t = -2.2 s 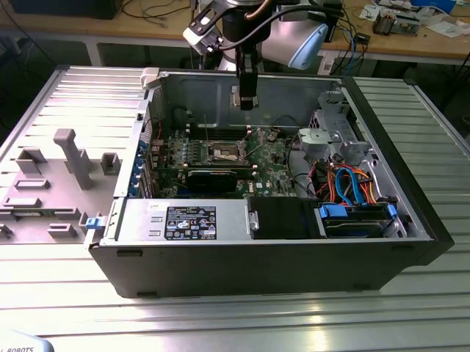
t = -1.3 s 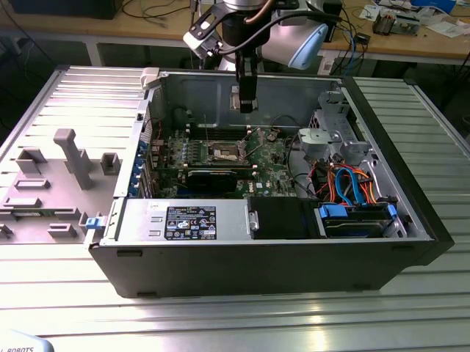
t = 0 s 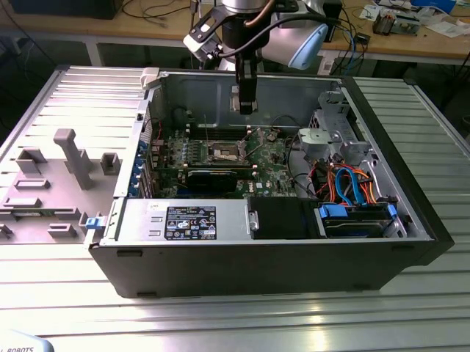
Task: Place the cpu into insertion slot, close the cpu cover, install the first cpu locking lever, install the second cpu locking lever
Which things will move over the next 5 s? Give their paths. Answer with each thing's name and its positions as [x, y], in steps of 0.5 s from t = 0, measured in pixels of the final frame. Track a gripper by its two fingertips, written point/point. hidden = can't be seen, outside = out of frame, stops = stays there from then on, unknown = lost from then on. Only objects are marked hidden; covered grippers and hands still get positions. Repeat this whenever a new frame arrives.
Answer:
silver CPU chip: [243, 103] [243, 103] [243, 104] [241, 105] [239, 109] [236, 112] [235, 114] stops
gripper: [246, 112]/[244, 98] [245, 112]/[244, 98] [245, 113]/[244, 99] [243, 114]/[242, 100] [238, 117]/[237, 103] [237, 121]/[236, 107] [237, 122]/[236, 107] [237, 122]/[236, 108] [237, 122]/[236, 108] [237, 122]/[236, 108] [232, 126]/[231, 112]

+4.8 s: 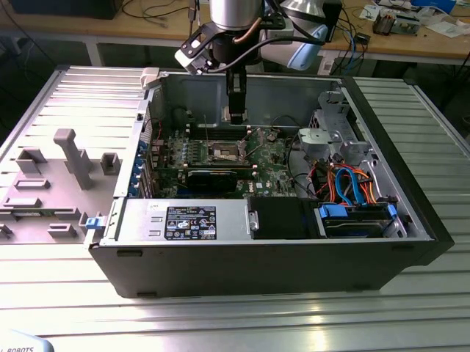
silver CPU chip: [235, 114] [231, 119] [228, 123] [228, 123] [228, 124] [228, 125] stops
gripper: [236, 123]/[235, 109] [230, 128]/[229, 114] [230, 131]/[228, 117] [230, 131]/[228, 117] [230, 132]/[228, 117] [231, 133]/[228, 119] [231, 134]/[228, 120] stops

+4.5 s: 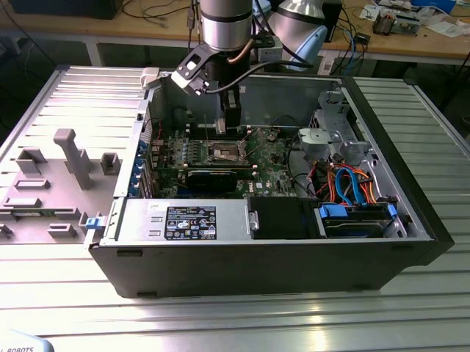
silver CPU chip: [228, 126] [228, 128] [228, 130] [228, 131] [228, 131] [228, 131] [228, 132] [228, 134] stops
gripper: [231, 134]/[228, 120] [231, 137]/[228, 122] [231, 138]/[228, 124] [231, 139]/[228, 125] [231, 139]/[228, 125] [231, 139]/[228, 125] [230, 141]/[228, 127] [230, 144]/[228, 130] stops

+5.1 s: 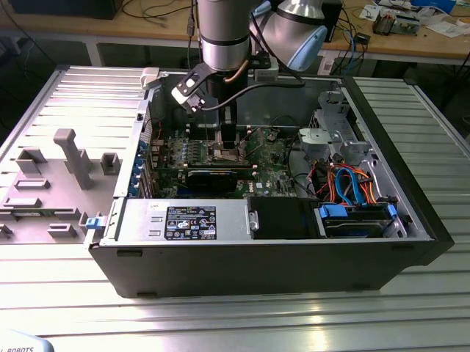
silver CPU chip: [227, 138] [227, 138] [227, 138] [226, 141] [225, 143] [225, 146] stops
gripper: [229, 147]/[228, 133] [229, 147]/[229, 133] [229, 147]/[229, 133] [228, 150]/[228, 136] [227, 154]/[226, 140] [226, 155]/[226, 142] stops

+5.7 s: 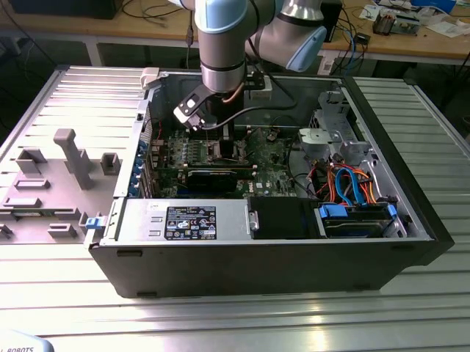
gripper: [227, 159]/[226, 146] [227, 160]/[226, 146] [227, 160]/[226, 146] [227, 161]/[226, 145] [227, 161]/[226, 145] [227, 159]/[226, 143] [227, 154]/[226, 138] [227, 149]/[226, 140] [227, 145]/[227, 145] stops

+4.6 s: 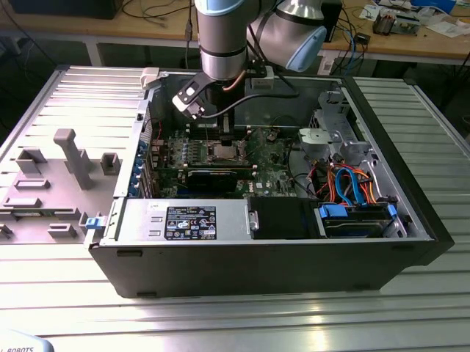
gripper: [227, 145]/[227, 145] [227, 141]/[227, 141] [227, 135]/[227, 134] [226, 131]/[226, 131] [226, 127]/[226, 126] [226, 127]/[226, 126] [227, 127]/[227, 126] [228, 127]/[228, 126] [228, 127]/[228, 126] [229, 127]/[229, 126] [232, 127]/[232, 126]

